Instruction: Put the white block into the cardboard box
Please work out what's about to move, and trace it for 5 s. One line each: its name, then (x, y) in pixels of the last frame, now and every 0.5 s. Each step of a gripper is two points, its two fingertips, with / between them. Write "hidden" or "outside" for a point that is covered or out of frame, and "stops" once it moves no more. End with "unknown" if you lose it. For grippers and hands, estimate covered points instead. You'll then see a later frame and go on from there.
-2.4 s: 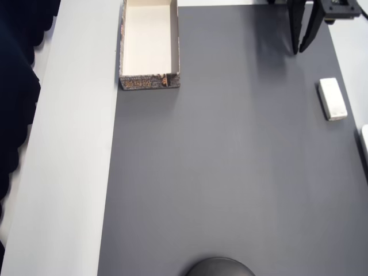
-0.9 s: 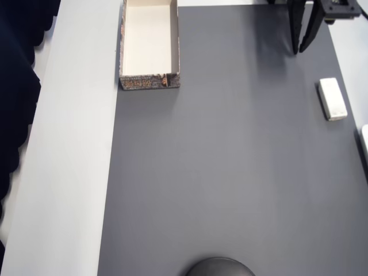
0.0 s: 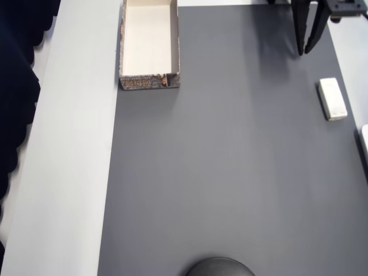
black robot gripper: (301, 55)/(306, 53) (317, 66)/(323, 65) (333, 78)/(340, 77) (338, 82)/(345, 81) (336, 80)/(343, 79) (336, 80)/(348, 77) (331, 81)/(350, 77) (326, 84)/(347, 78) (326, 90)/(348, 83) (326, 95)/(350, 89) (325, 100)/(349, 93)

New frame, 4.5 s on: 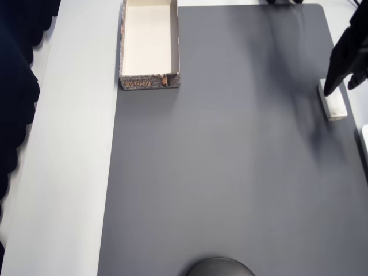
white block: (333, 99) (333, 99) (332, 98) (331, 97) (328, 93) (327, 63) (277, 43) (192, 13) (153, 14) hidden hidden
black robot gripper: (326, 95)/(350, 89) (325, 100)/(349, 93) (324, 101)/(346, 95) (323, 102)/(343, 96) (321, 98)/(340, 93) (317, 68)/(339, 63) (263, 47)/(289, 43) (181, 13)/(205, 11) (142, 13)/(164, 11) (141, 28)/(162, 25) (141, 38)/(162, 35)

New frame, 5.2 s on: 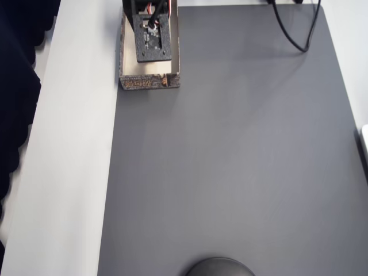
black robot gripper: (141, 42)/(162, 39) (138, 40)/(163, 37) (139, 35)/(167, 31) (157, 16)/(180, 12) (220, 22)/(233, 20) (287, 37)/(294, 35) (312, 44)/(318, 42) (307, 55)/(313, 53) (301, 57)/(306, 55) stops

